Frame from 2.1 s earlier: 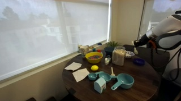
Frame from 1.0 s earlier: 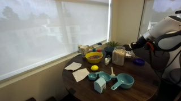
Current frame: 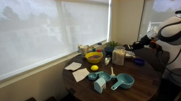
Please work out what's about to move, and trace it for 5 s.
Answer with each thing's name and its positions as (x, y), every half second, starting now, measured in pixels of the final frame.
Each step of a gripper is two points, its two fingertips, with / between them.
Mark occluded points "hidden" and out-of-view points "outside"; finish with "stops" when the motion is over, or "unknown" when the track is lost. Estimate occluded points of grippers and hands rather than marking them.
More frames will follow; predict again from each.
white plastic spoon: (132, 52) (132, 52) (133, 51) (135, 51) (135, 51) (135, 52) (135, 53) stops
gripper: (131, 51)/(130, 51) (131, 51)/(130, 50) (133, 50)/(132, 50) (134, 50)/(133, 50) (134, 50)/(133, 50) (134, 51)/(134, 51) (134, 53)/(134, 52) stops

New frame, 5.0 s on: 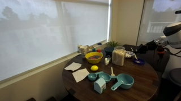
white plastic spoon: (134, 54) (134, 54) (134, 54) (137, 55) (142, 58) (144, 61) (143, 65) (139, 67) (136, 67) stops
gripper: (134, 53)/(134, 53) (134, 54)/(133, 53) (134, 53)/(133, 53) (136, 55)/(136, 54) (141, 57)/(140, 57) (143, 61)/(142, 61) (141, 64)/(140, 64) (136, 65)/(135, 66) (135, 60)/(131, 60) (142, 49)/(135, 50) (150, 39)/(142, 39)

